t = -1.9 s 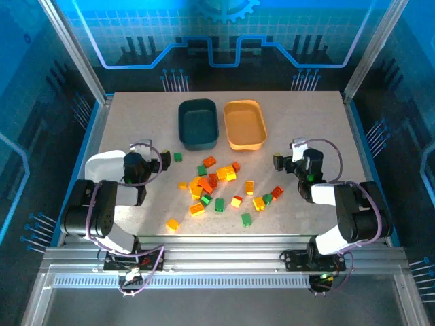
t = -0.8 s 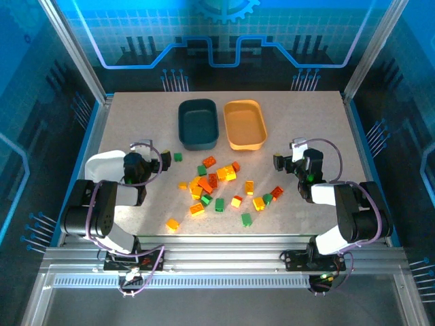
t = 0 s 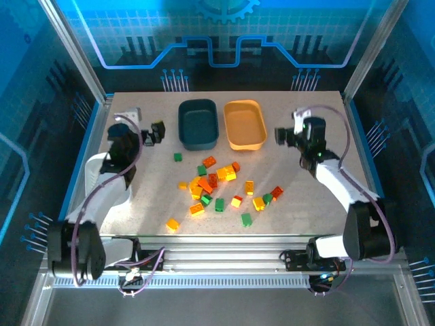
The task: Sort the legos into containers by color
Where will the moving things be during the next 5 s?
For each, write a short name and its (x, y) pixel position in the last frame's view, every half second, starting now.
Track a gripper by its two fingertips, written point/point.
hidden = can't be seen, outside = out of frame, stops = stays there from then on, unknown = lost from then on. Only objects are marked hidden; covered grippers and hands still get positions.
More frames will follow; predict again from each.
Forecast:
white plastic container: (109, 179) (109, 179) (109, 179) (110, 179) (120, 176) (139, 173) (141, 172) (146, 169) (160, 164) (219, 148) (278, 132)
robot's left gripper: (135, 122)/(159, 122) (113, 137)/(132, 122) (115, 169)/(132, 155) (127, 169)/(134, 163) (140, 167)/(146, 162) (144, 157)/(155, 142) (118, 171)/(130, 149) (119, 179)/(132, 158) (110, 160)/(125, 140) (156, 136)/(169, 125) (172, 133)/(182, 127)
robot's right gripper: (281, 129)/(305, 126) (283, 133)/(299, 139) (267, 141)/(282, 145) (246, 151)/(260, 152) (226, 160)/(240, 158) (184, 172)/(199, 167) (156, 179)/(170, 176) (164, 181)/(166, 180) (175, 163)/(177, 163) (294, 118)/(296, 119) (308, 137)/(309, 137)

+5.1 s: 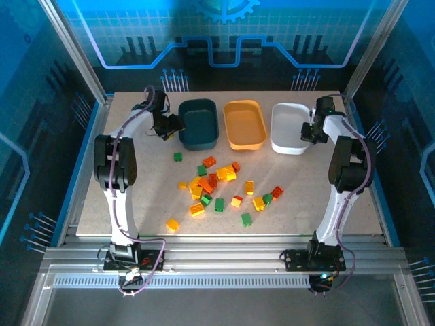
white plastic container: (290, 128) (280, 127) (276, 125) stops
red-orange lego brick: (277, 193) (277, 193) (277, 193) (277, 193) (277, 193) (277, 193) (277, 194) (277, 159) (278, 127) (278, 132) (278, 132)
robot's left gripper: (174, 135)/(183, 129) (175, 134)/(185, 129) (176, 128)/(186, 123) (161, 137)/(177, 127) (164, 187)/(178, 171) (165, 194)/(177, 179) (166, 196)/(179, 180) (169, 188)/(180, 171) (172, 183)/(183, 167) (174, 175)/(186, 160) (182, 177)/(196, 163)
robot's right gripper: (306, 138)/(307, 139) (292, 135)/(293, 135) (289, 132)/(291, 133) (295, 132)/(308, 137) (279, 167)/(295, 175) (275, 184)/(290, 192) (275, 190)/(281, 194) (274, 154)/(281, 157) (275, 123)/(281, 125) (278, 119)/(291, 122) (271, 196)/(286, 201)

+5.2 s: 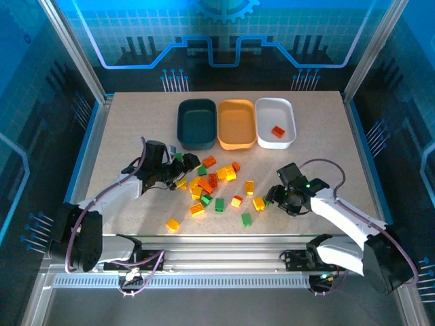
green lego brick: (268, 200) (267, 200) (265, 198) (264, 196) (262, 181) (252, 147) (235, 127) (225, 129) stops
yellow lego brick: (259, 204) (259, 204) (257, 203) (256, 203) (256, 203) (256, 203) (256, 203) (256, 203) (255, 203) (252, 195) (230, 163)
robot's left gripper: (186, 179)/(200, 165) (186, 179)/(200, 165) (186, 179)/(200, 165) (186, 181)/(200, 167) (184, 176)/(198, 163) (178, 169)/(191, 154) (171, 175)/(184, 159) (169, 182)/(185, 167) (178, 182)/(196, 169) (179, 180)/(197, 167) (166, 174)/(178, 157)
robot's right gripper: (270, 199)/(284, 207) (266, 197)/(278, 205) (263, 194)/(271, 199) (262, 192)/(268, 195) (265, 181)/(270, 184) (252, 137)/(257, 139) (236, 118)/(246, 119) (253, 148)/(265, 149) (251, 186)/(265, 184) (255, 204)/(262, 202) (223, 151)/(229, 150)

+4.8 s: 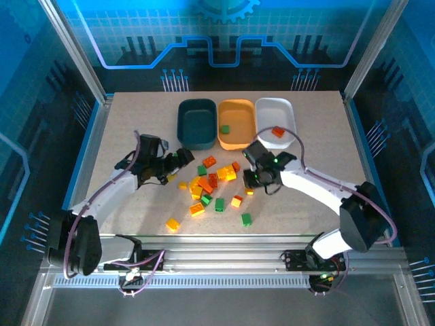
yellow lego brick: (248, 181) (203, 135) (190, 140) stops
yellow lego brick: (249, 187) (249, 187) (249, 187) (249, 187) (251, 188) hidden hidden (203, 137) (203, 135) stops
robot's left gripper: (176, 174)/(192, 160) (167, 178)/(178, 161) (168, 176)/(179, 159) (191, 182)/(206, 172) (159, 165)/(174, 149) (162, 170)/(175, 153) (162, 183)/(172, 165) (163, 185)/(173, 167) (167, 187)/(177, 169) stops
robot's right gripper: (249, 182)/(256, 181) (204, 135)/(210, 135) (203, 133)/(214, 132) (242, 177)/(256, 176) (246, 189)/(254, 188) (237, 163)/(243, 162) (212, 133)/(218, 132) (204, 136)/(209, 135) stops

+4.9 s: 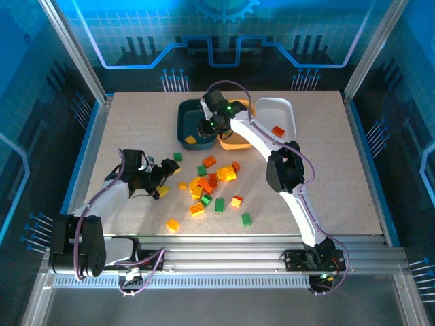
small orange lego brick: (237, 201) (237, 201) (237, 201) (237, 201) (237, 201) (243, 188) (255, 167) (266, 145) (268, 137) stops
robot's left gripper: (169, 188)/(180, 170) (170, 188)/(181, 171) (170, 188)/(181, 171) (178, 186)/(191, 170) (191, 184)/(206, 171) (190, 183)/(206, 170) (190, 182)/(206, 169) (214, 178)/(231, 168) (214, 175)/(231, 165) (188, 173)/(202, 162) (187, 182)/(201, 170)
robot's right gripper: (202, 133)/(208, 131) (202, 133)/(207, 131) (198, 135)/(210, 133) (228, 150)/(236, 148) (229, 201)/(246, 198) (232, 200)/(242, 200) (241, 180)/(248, 180) (274, 130)/(280, 132) (277, 122)/(290, 126) (242, 204)/(258, 200) (242, 220)/(253, 217)

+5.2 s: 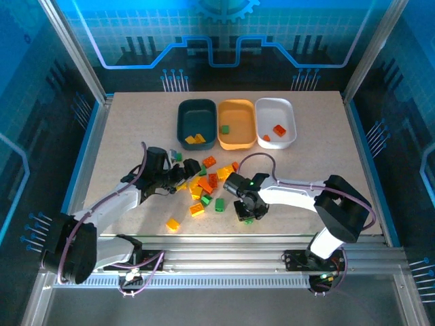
green lego brick: (247, 219) (245, 136) (235, 130) (233, 135) stops
yellow lego brick: (173, 225) (173, 225) (173, 225) (173, 225) (173, 225) (173, 225) (173, 226) (175, 214) (180, 190) (195, 137) (204, 132)
robot's left gripper: (186, 181)/(200, 169) (168, 181)/(182, 165) (164, 195)/(179, 178) (162, 200)/(175, 186) (160, 228)/(176, 213) (168, 230)/(180, 216) (169, 230)/(177, 221) (169, 226)/(175, 221) (176, 193)/(182, 188) (194, 136)/(200, 133) (193, 131)/(208, 123)
robot's right gripper: (244, 216)/(251, 215) (244, 135)/(251, 135) (232, 129)/(238, 129) (232, 128)/(246, 128) (238, 142)/(252, 142) (242, 143)/(256, 143) (248, 142)/(263, 142) (252, 142)/(268, 142) (255, 142)/(271, 142) (259, 154)/(274, 154) (255, 157)/(271, 157)

